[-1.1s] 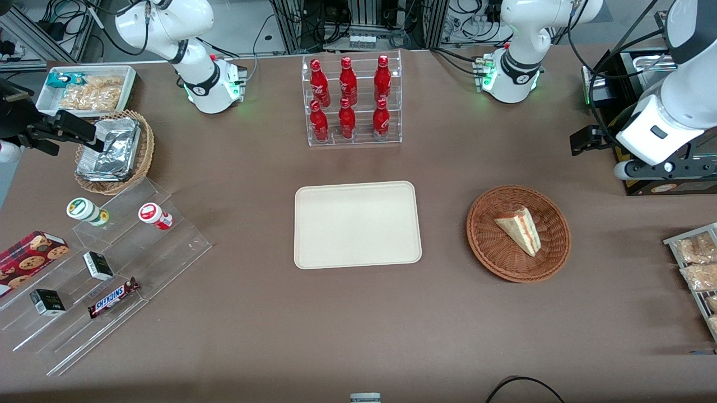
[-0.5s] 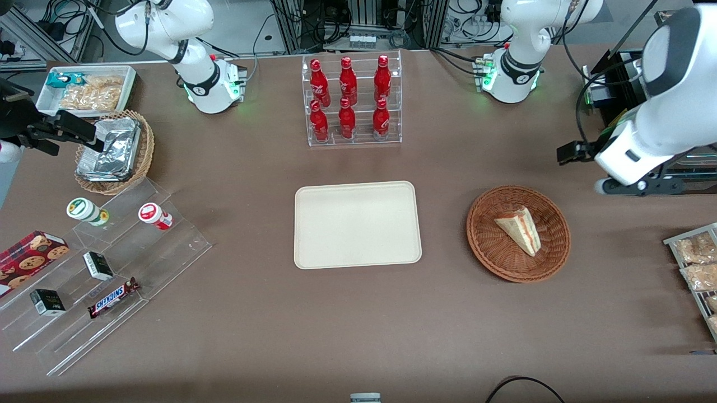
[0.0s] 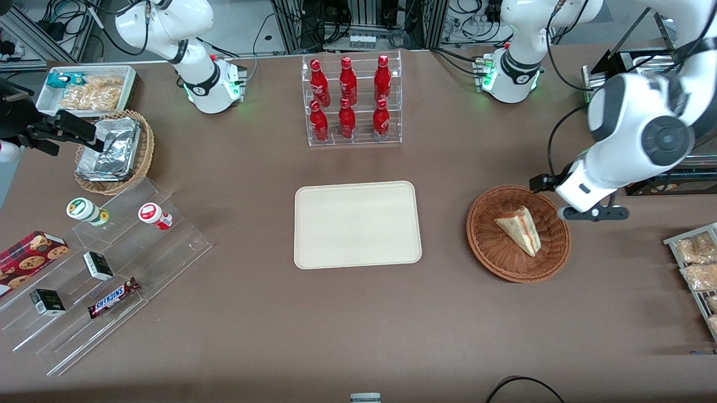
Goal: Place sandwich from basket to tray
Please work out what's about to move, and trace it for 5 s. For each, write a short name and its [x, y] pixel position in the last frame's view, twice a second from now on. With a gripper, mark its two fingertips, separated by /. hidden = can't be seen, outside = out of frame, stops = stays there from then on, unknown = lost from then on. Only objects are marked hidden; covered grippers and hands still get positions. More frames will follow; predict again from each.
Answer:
triangular sandwich: [519, 229] [519, 229] [519, 229] [519, 229] [521, 229] [488, 229] [443, 229] [397, 227] [366, 222] [356, 222] [355, 223]
gripper: [536, 190]/[572, 189] [514, 207]/[544, 199] [510, 222]/[532, 203] [508, 227]/[527, 208] [514, 224]/[523, 215] [509, 217]/[515, 213] [450, 212]/[455, 211] [384, 207]/[389, 205] [359, 207]/[363, 206] [353, 207]/[358, 206] [339, 213]/[364, 207]

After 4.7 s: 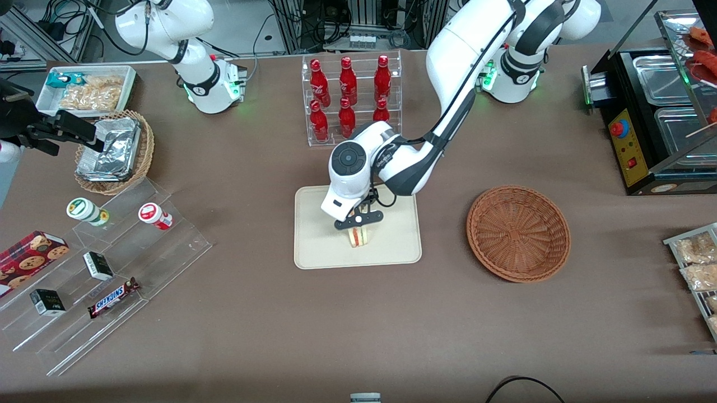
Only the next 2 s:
gripper: [347, 210]/[361, 207] [345, 211]/[376, 203] [396, 211]/[428, 199] [457, 210]/[492, 201] [515, 195]/[552, 190]

